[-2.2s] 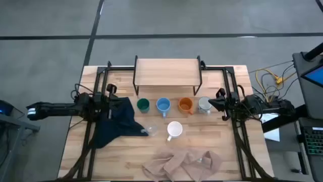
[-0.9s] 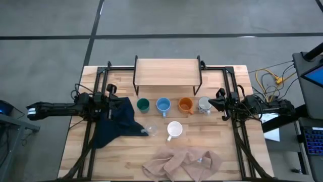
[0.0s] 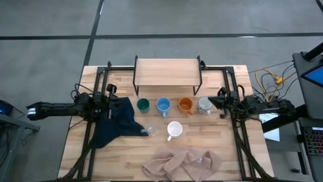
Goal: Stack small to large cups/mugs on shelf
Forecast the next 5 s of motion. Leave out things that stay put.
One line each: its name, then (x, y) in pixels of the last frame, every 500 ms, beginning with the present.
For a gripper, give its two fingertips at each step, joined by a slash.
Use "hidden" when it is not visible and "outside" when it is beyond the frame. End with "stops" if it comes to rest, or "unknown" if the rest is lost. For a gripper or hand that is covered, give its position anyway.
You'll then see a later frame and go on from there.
robot's left gripper: (125, 101)/(125, 101) (117, 97)/(117, 97) (117, 90)/(117, 90) (116, 87)/(116, 87) (110, 79)/(110, 79) (115, 80)/(115, 80) (119, 75)/(119, 75) (121, 84)/(121, 84) (124, 88)/(124, 88) (125, 96)/(125, 96) (125, 96)/(125, 96)
robot's right gripper: (208, 97)/(208, 97) (221, 78)/(221, 78) (220, 79)/(220, 79) (220, 78)/(220, 78) (220, 79)/(220, 78) (222, 77)/(222, 77) (224, 79)/(224, 79) (222, 80)/(222, 80) (215, 83)/(215, 83) (210, 86)/(210, 86) (206, 90)/(206, 90)

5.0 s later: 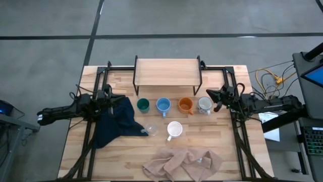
robot's right gripper: (206, 90)/(206, 90) (214, 96)/(214, 96) (215, 99)/(215, 99) (214, 97)/(214, 97) (212, 106)/(212, 106) (211, 115)/(211, 115) (211, 116)/(211, 116) (211, 118)/(212, 117) (206, 117)/(208, 113) (206, 114)/(209, 111) (206, 111)/(210, 109)

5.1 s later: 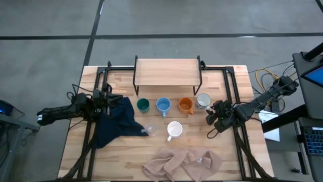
white mug with blue floral pattern: (203, 102) (204, 101) (204, 102) (206, 100) (206, 96) (198, 89) (182, 83) (166, 76) (155, 65) (148, 60) (146, 59)
robot's right gripper: (206, 110)/(210, 108) (206, 108)/(209, 106) (207, 108)/(208, 107) (210, 107)/(211, 106) (209, 104)/(211, 103) (204, 96)/(205, 95) (184, 90)/(185, 89) (172, 81)/(173, 80) (161, 69)/(162, 68) (155, 64)/(156, 63) (153, 59)/(154, 58)

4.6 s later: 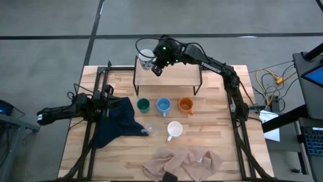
robot's right gripper: (154, 63)/(155, 62) (153, 59)/(153, 58) (151, 61)/(152, 60) (150, 63)/(151, 62) (150, 65)/(151, 64) (148, 67)/(149, 65) (148, 68)/(150, 65) (151, 67)/(154, 63) (150, 71)/(153, 65) (157, 68)/(160, 59) (175, 64)/(179, 53)

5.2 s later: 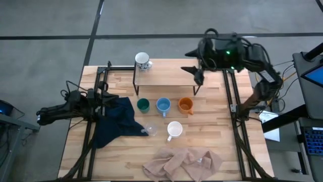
robot's left gripper: (118, 96)/(118, 96) (113, 94)/(113, 94) (112, 94)/(112, 94) (112, 94)/(112, 94) (112, 94)/(112, 94) (112, 94)/(112, 94) (113, 95)/(113, 95) (116, 97)/(116, 97) (118, 98)/(118, 98) (120, 99)/(120, 99) (123, 101)/(123, 101)
robot's right gripper: (183, 67)/(186, 56) (189, 85)/(192, 73) (208, 80)/(212, 70) (210, 87)/(213, 78) (205, 92)/(208, 84) (201, 97)/(204, 89) (197, 99)/(200, 93) (196, 101)/(199, 94) (195, 102)/(198, 96) (194, 106)/(196, 100) (194, 108)/(196, 102)

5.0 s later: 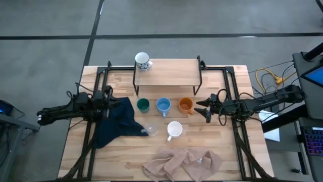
robot's right gripper: (194, 108)/(196, 103) (194, 111)/(195, 106) (194, 107)/(195, 102) (195, 111)/(197, 106) (196, 113)/(198, 108) (196, 114)/(198, 110) (197, 121)/(198, 116) (197, 122)/(198, 117) (192, 119)/(195, 113) (191, 119)/(194, 113) (191, 116)/(194, 111)

